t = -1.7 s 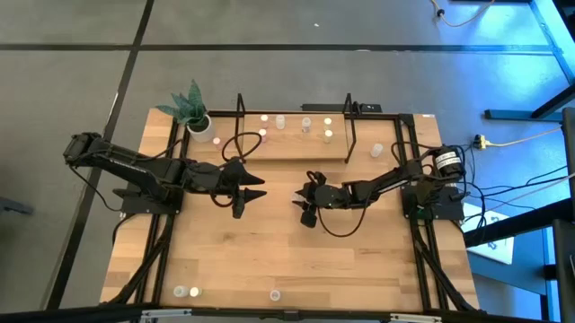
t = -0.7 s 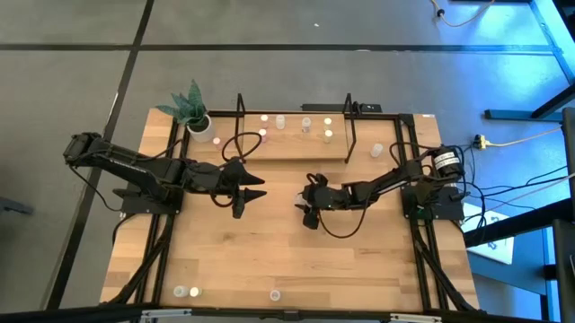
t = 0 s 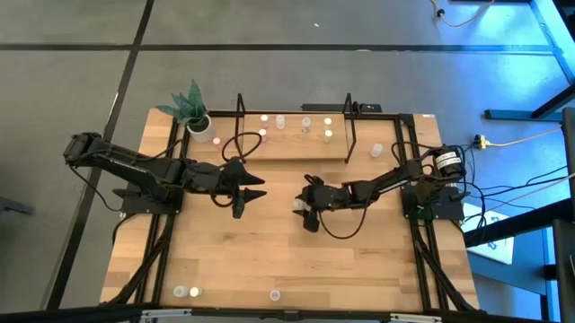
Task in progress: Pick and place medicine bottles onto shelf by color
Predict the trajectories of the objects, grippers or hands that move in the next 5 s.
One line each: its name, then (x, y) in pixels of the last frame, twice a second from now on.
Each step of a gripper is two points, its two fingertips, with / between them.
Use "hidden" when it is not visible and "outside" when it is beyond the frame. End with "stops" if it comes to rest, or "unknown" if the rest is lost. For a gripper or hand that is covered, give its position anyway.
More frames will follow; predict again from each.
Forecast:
robot's left gripper: (265, 183)/(267, 193) (265, 183)/(266, 193) (264, 184)/(266, 194) (264, 184)/(265, 194) (263, 184)/(265, 194) (263, 186)/(264, 197) (263, 194)/(262, 204) stops
robot's right gripper: (292, 211)/(295, 199) (300, 212)/(302, 199) (305, 212)/(305, 198) (301, 214)/(300, 200) (299, 213)/(297, 200) (297, 213)/(295, 200) (298, 216)/(296, 203) (297, 215)/(295, 202) (296, 213)/(295, 203) stops

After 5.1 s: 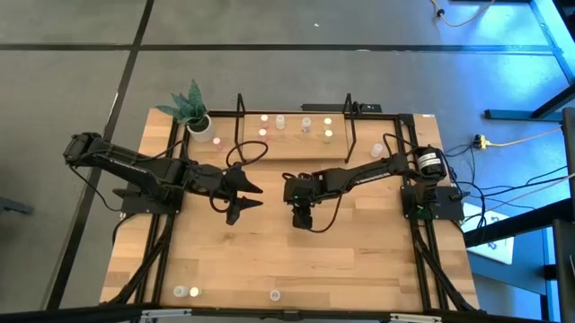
robot's left gripper: (263, 193)/(263, 203) (263, 193)/(262, 204) (263, 192)/(263, 203) (263, 190)/(263, 201) (263, 187)/(264, 198) (263, 186)/(264, 197) (263, 186)/(264, 196) (262, 175)/(264, 186) (260, 170)/(264, 180) stops
robot's right gripper: (292, 211)/(293, 202) (292, 207)/(293, 199) (292, 183)/(294, 175) (299, 146)/(303, 140) (302, 139)/(307, 133) stops

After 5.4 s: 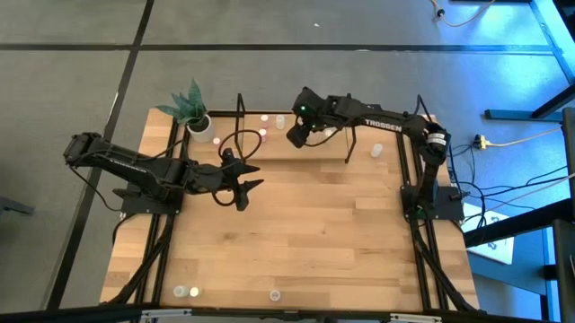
robot's left gripper: (260, 170)/(264, 180) (260, 170)/(264, 180) (259, 170)/(263, 180) (259, 170)/(262, 180) (259, 170)/(262, 181) (259, 170)/(262, 181) (259, 170)/(262, 181) (259, 170)/(262, 181) (259, 170)/(262, 181) (258, 170)/(262, 181) (259, 182)/(261, 194)
robot's right gripper: (295, 131)/(303, 123) (282, 147)/(288, 137) (281, 150)/(285, 141) (283, 150)/(284, 149) (290, 138)/(290, 137) (293, 139)/(293, 139) (298, 139)/(298, 139) (302, 139)/(302, 139) (304, 141)/(304, 141) (301, 148)/(301, 148) (318, 161)/(318, 160)

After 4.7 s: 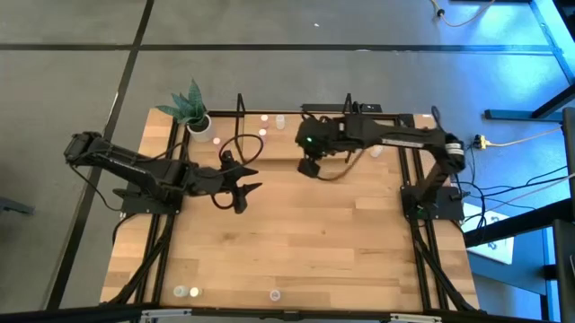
robot's left gripper: (259, 173)/(262, 184) (255, 185)/(257, 197) (240, 192)/(242, 204) (218, 226)/(219, 236) (196, 259)/(198, 270) (186, 280)/(184, 292) (190, 284)/(187, 297) (197, 288)/(194, 301) (195, 287)/(192, 300) stops
robot's right gripper: (305, 149)/(305, 149) (325, 162)/(325, 162) (342, 181)/(342, 180) (339, 195)/(339, 195) (341, 211)/(341, 210) (335, 219)/(335, 219) (329, 211)/(328, 210) stops

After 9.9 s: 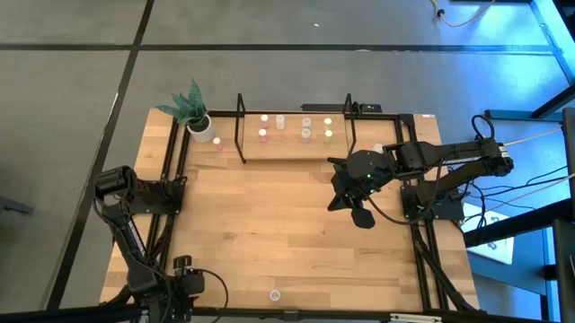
robot's left gripper: (197, 284)/(197, 296) (199, 286)/(200, 291) (209, 263)/(210, 268) (234, 225)/(236, 230) (262, 206)/(263, 211) (277, 188)/(278, 193) (292, 179)/(292, 185) (294, 196)/(294, 201) (296, 200)/(296, 205) (292, 201)/(293, 206) (291, 202)/(292, 207)
robot's right gripper: (329, 211)/(328, 210) (329, 211)/(328, 210) (329, 211)/(328, 210) (325, 210)/(325, 210) (329, 198)/(329, 198) (346, 179)/(346, 178) stops

